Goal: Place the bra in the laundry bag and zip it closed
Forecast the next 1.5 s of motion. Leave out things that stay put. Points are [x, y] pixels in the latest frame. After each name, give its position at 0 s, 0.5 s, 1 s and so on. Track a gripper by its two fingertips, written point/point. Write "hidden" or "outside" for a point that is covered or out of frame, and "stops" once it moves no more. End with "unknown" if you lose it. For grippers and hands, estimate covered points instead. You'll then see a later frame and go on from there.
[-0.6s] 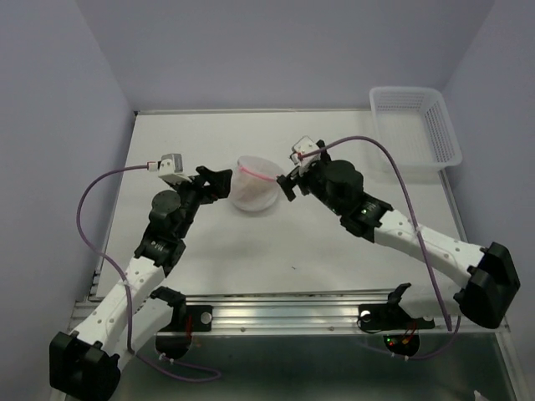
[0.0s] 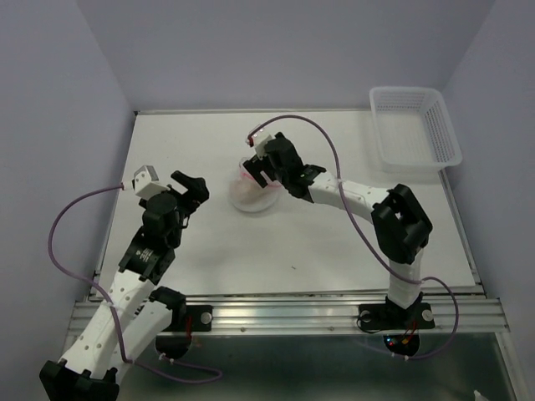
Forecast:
white mesh laundry bag with pink zipper: [255, 185] [238, 195] stops
robot's right gripper: [258, 170]/[279, 152] [245, 210]/[260, 187] [322, 128]/[353, 127] [392, 157]/[418, 172]

